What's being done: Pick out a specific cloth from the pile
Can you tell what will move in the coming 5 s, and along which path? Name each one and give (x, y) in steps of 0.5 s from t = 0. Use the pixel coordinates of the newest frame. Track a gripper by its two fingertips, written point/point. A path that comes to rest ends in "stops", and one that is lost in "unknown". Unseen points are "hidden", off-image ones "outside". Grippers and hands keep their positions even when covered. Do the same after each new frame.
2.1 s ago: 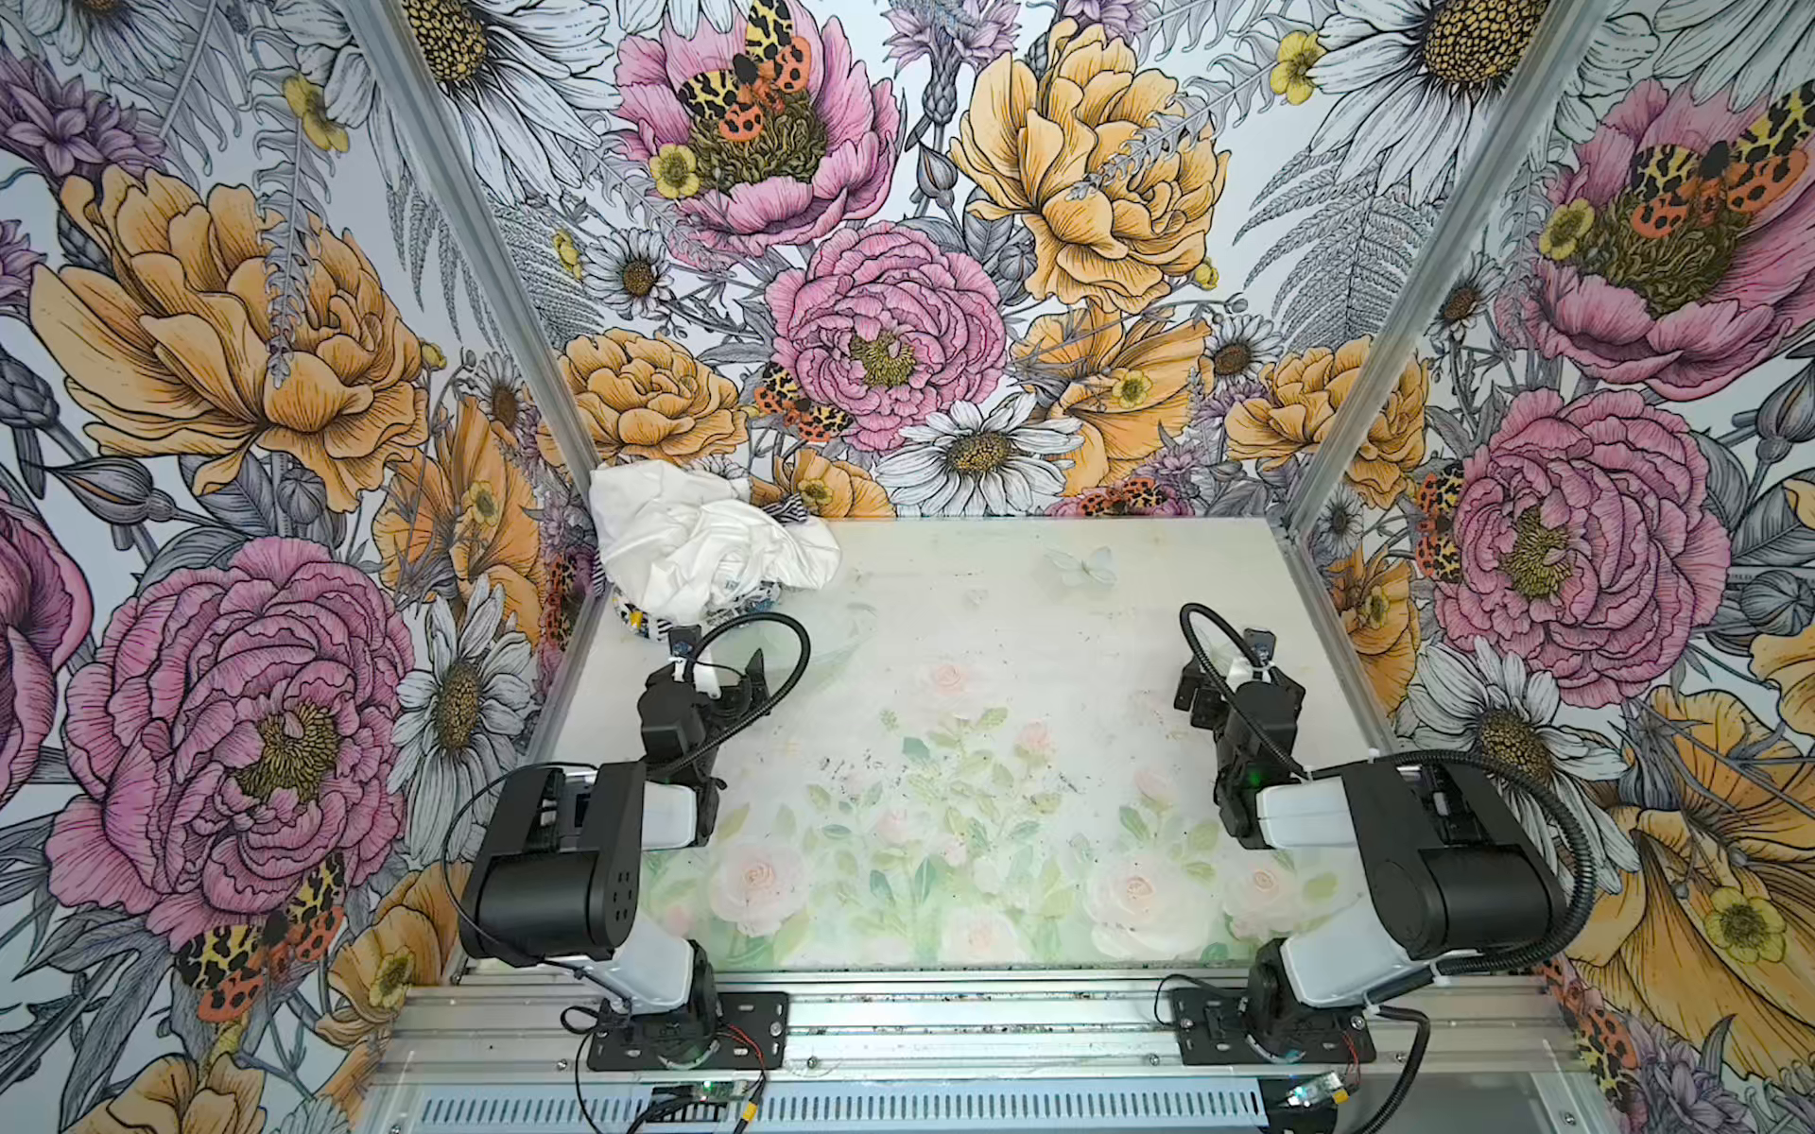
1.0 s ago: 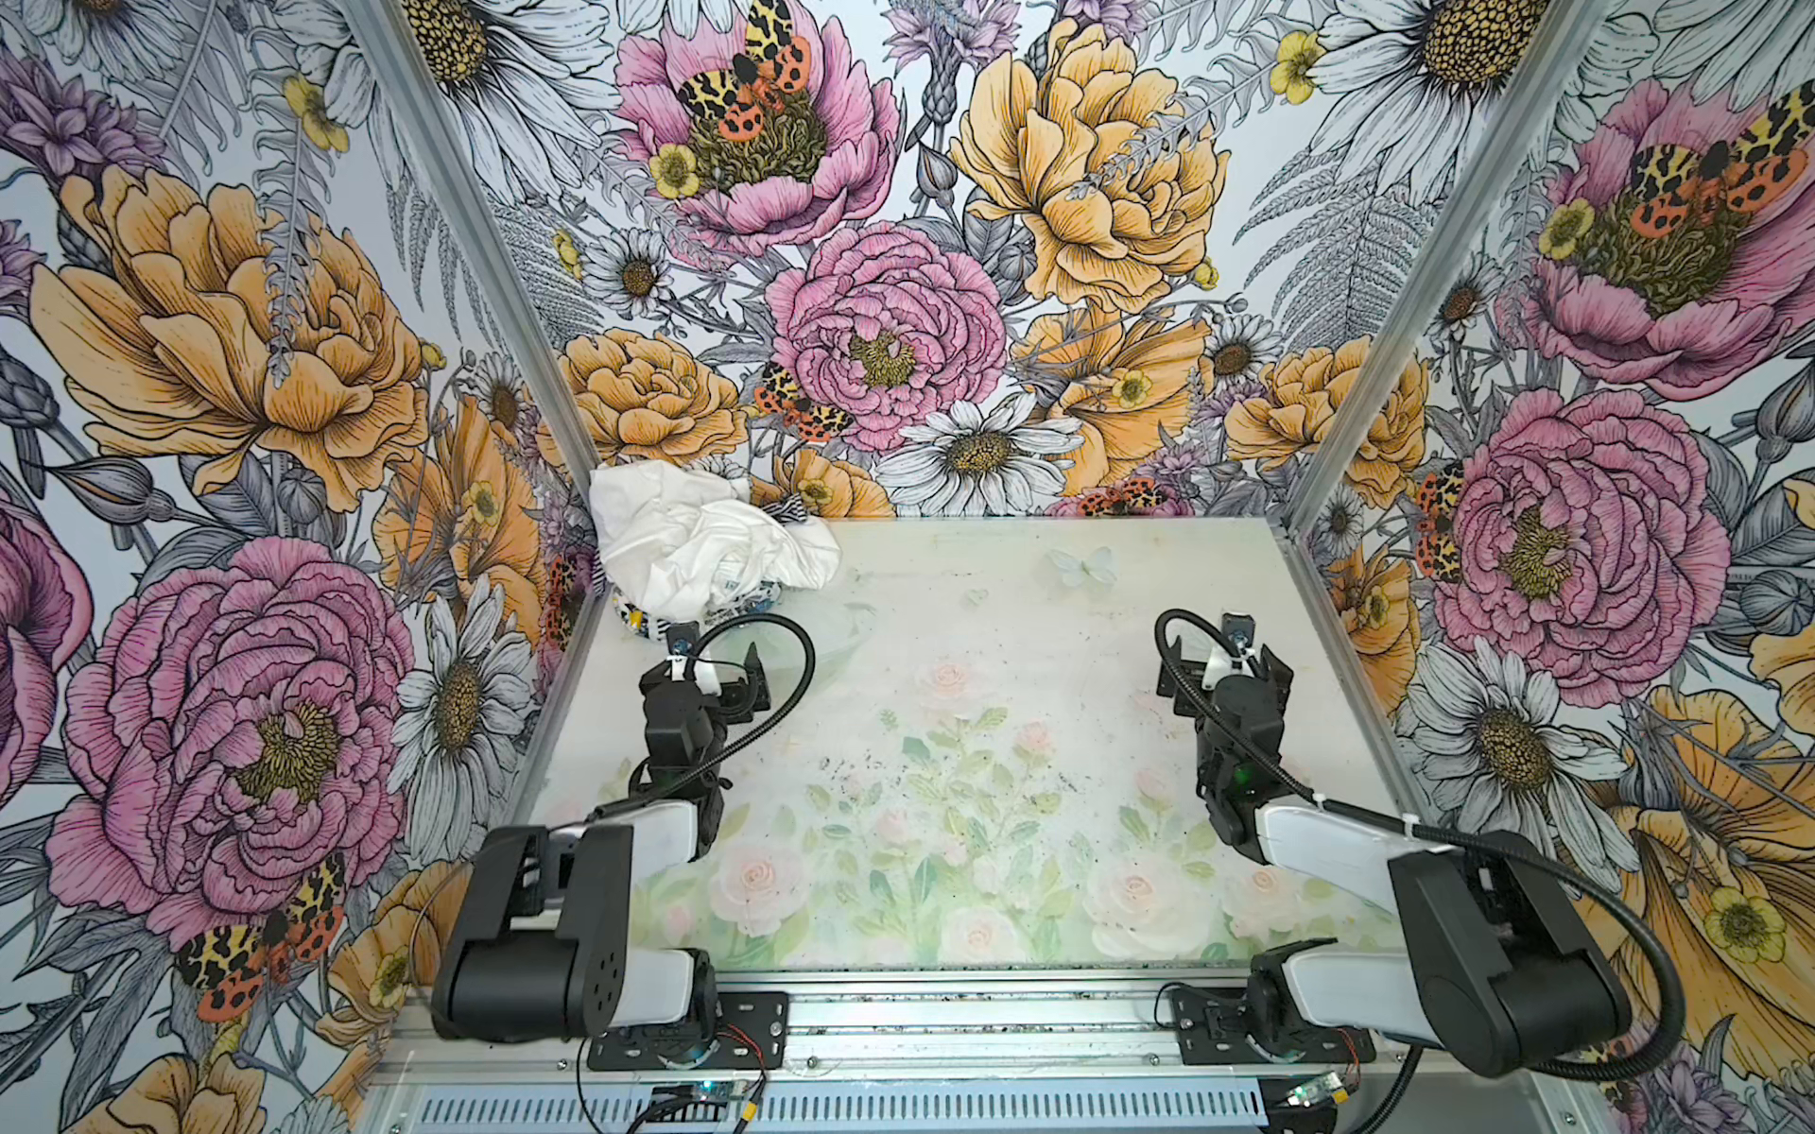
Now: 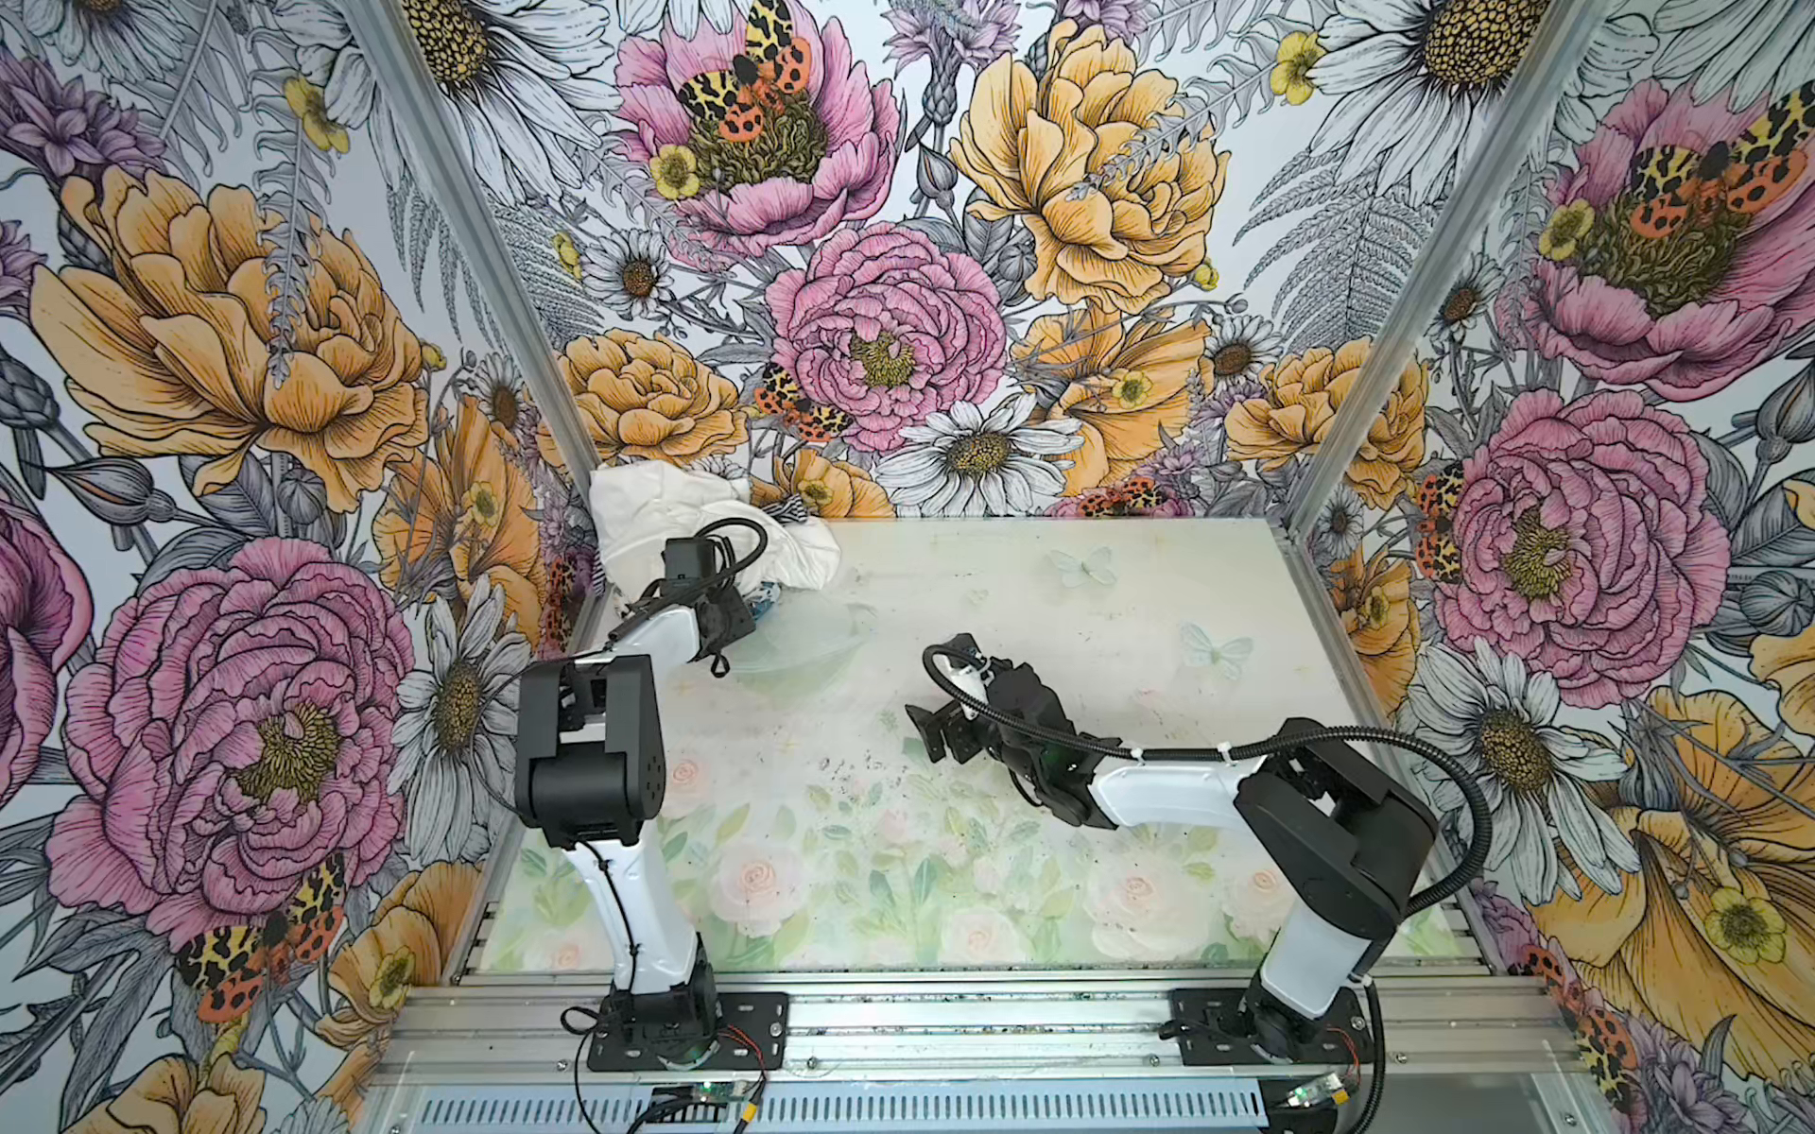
blue and yellow patterned cloth: (703, 581) (703, 581) (703, 581) (703, 581) (709, 576) (733, 544) (849, 505) (1073, 569) (1126, 624) (1126, 624) (1105, 586)
left gripper: (715, 581)/(760, 598) (757, 538)/(790, 559) (753, 539)/(778, 568) (756, 548)/(771, 570) (757, 534)/(766, 541) (749, 428)/(761, 430) (865, 316)/(880, 318) (1020, 427)/(1053, 437) (958, 531)/(1012, 549) (902, 571)/(955, 595) (821, 538)/(881, 547)
right gripper: (907, 706)/(933, 754) (905, 700)/(930, 751) (905, 700)/(930, 751) (905, 700)/(930, 751) (905, 700)/(930, 751) (908, 697)/(932, 748) (951, 678)/(966, 725) (1030, 651)/(1037, 692) (1034, 648)/(1046, 683) (1018, 651)/(1028, 671) (1092, 487)/(1100, 496)

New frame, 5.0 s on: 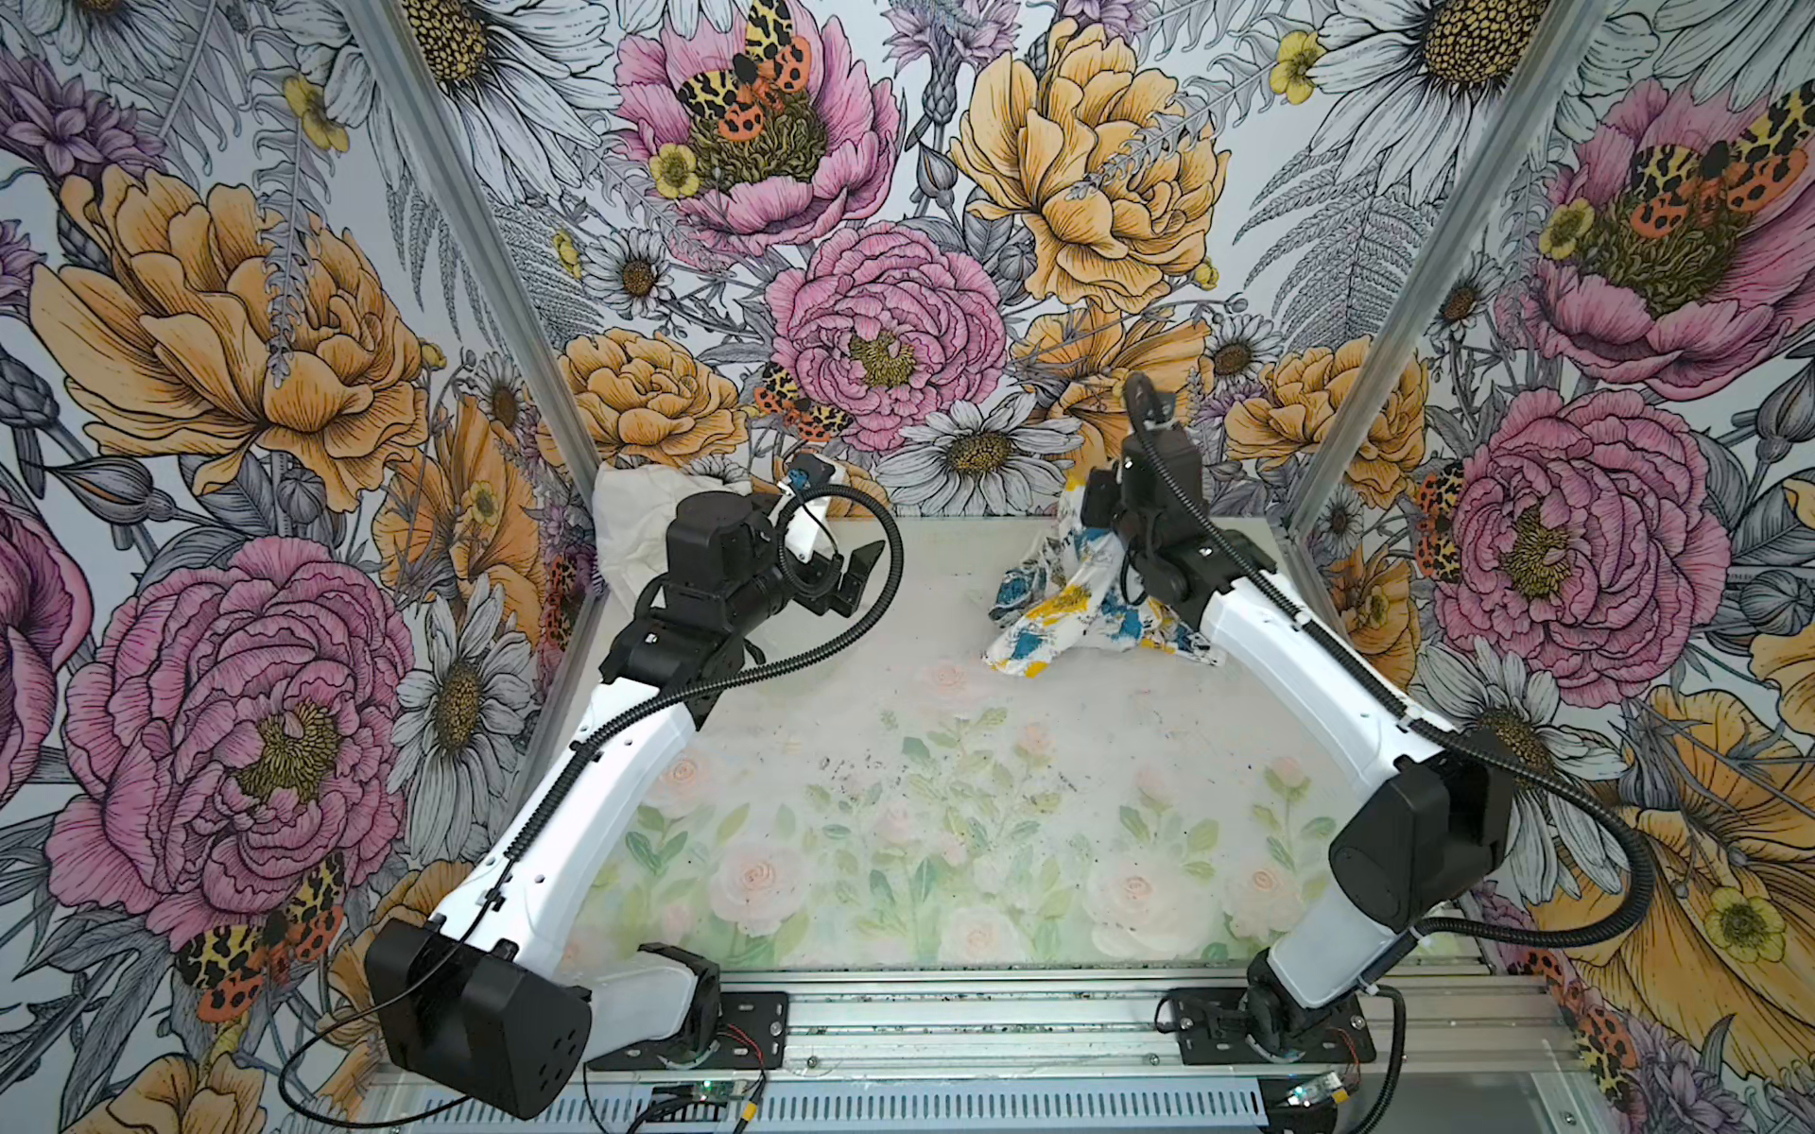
blue and yellow patterned cloth: (1103, 590) (1130, 531) (1177, 590) (1160, 617) (1150, 635) stops
left gripper: (822, 539)/(882, 547) (804, 536)/(869, 547) (805, 539)/(871, 550) (825, 548)/(892, 558) (834, 553)/(902, 561) (834, 553)/(902, 561) (840, 554)/(907, 563) (859, 558)/(922, 571) stops
right gripper: (1086, 496)/(1095, 505) (1166, 360)/(1172, 372) (1180, 428)/(1188, 437) (1203, 504)/(1210, 514) (1179, 553)/(1182, 586) (1051, 590)/(1087, 604) (1104, 597)/(1130, 616) (1219, 631)/(1221, 660) (1233, 647)/(1235, 674) stops

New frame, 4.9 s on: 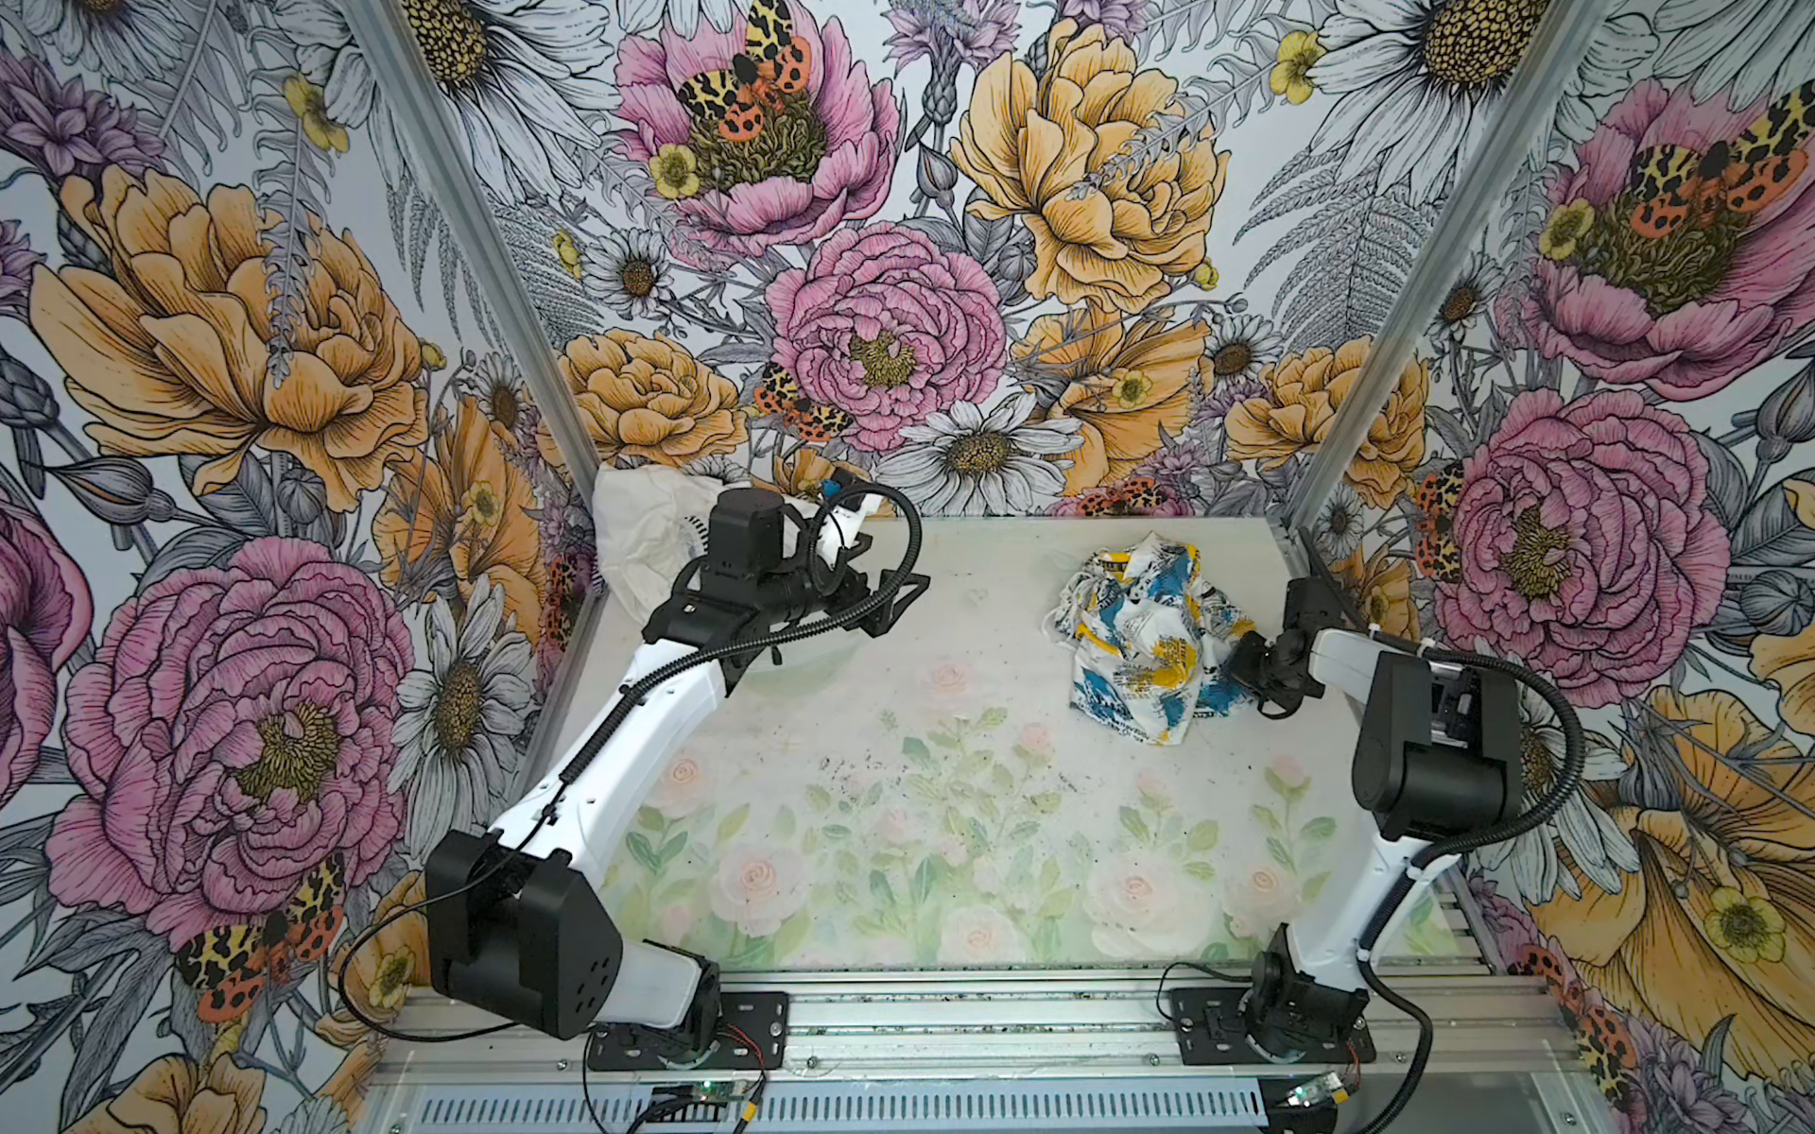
blue and yellow patterned cloth: (1154, 641) (1154, 641) (1154, 641) (1154, 641) (1149, 641) (1138, 620) (1113, 602) stops
right gripper: (1228, 655)/(1237, 678) (1230, 628)/(1239, 642) (1244, 652)/(1247, 687) (1240, 655)/(1245, 692) (1226, 658)/(1232, 671) (1209, 573)/(1215, 584) (1049, 548)/(1055, 560) (1068, 556)/(1072, 580) (1100, 565)/(1103, 602) (1095, 584)/(1109, 622) (1084, 593)/(1104, 627)

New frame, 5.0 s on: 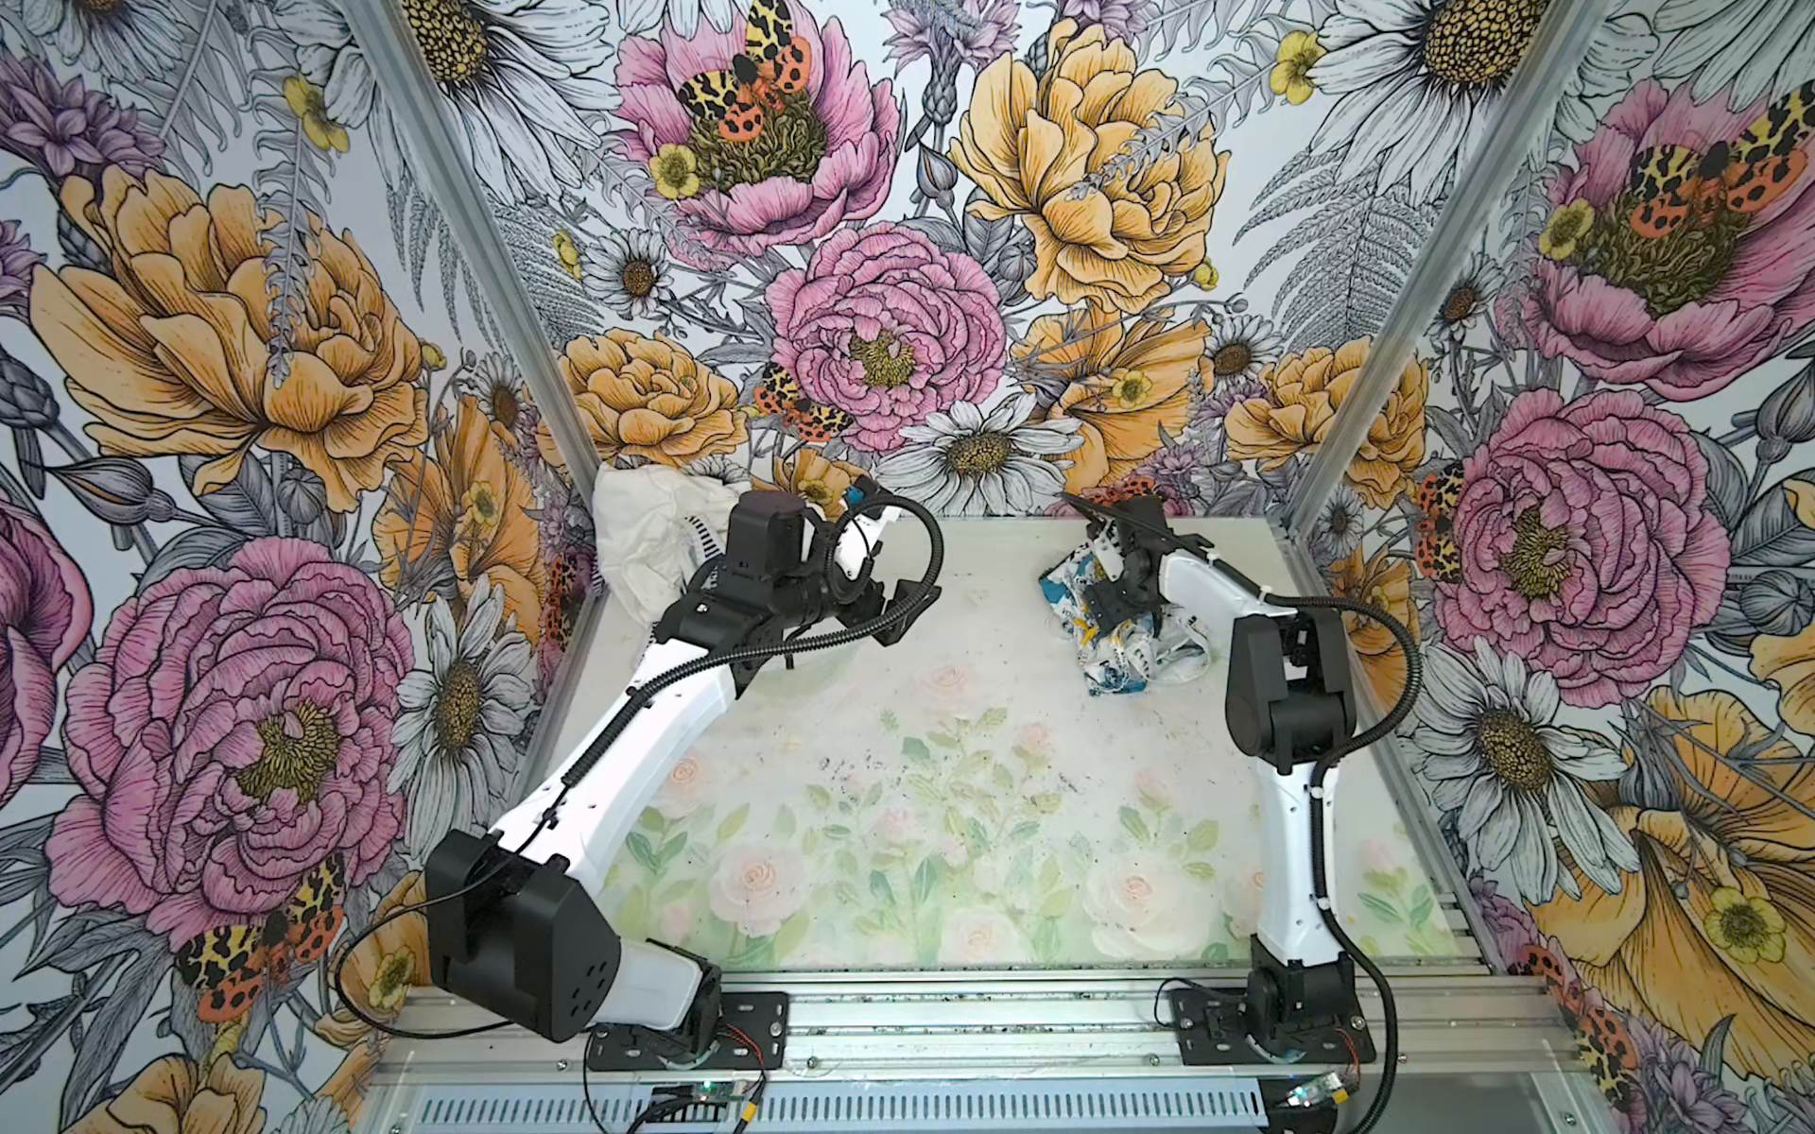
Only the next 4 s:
blue and yellow patterned cloth: (1123, 607) (1129, 596) (1214, 534) (1213, 587) stops
left gripper: (882, 573)/(942, 590) (882, 573)/(942, 590) (882, 573)/(942, 590) (882, 573)/(942, 590) (883, 573)/(942, 590) (884, 577)/(942, 594) (879, 581)/(933, 598) (831, 541)/(888, 550) (695, 695)/(771, 695)
right gripper: (1083, 593)/(1103, 627) (1103, 582)/(1115, 599) (1184, 519)/(1195, 528) (1159, 567)/(1175, 576) (1156, 568)/(1186, 577) (1170, 559)/(1205, 571) (1177, 570)/(1217, 587) (1205, 652)/(1248, 669) (1205, 703)/(1265, 706)

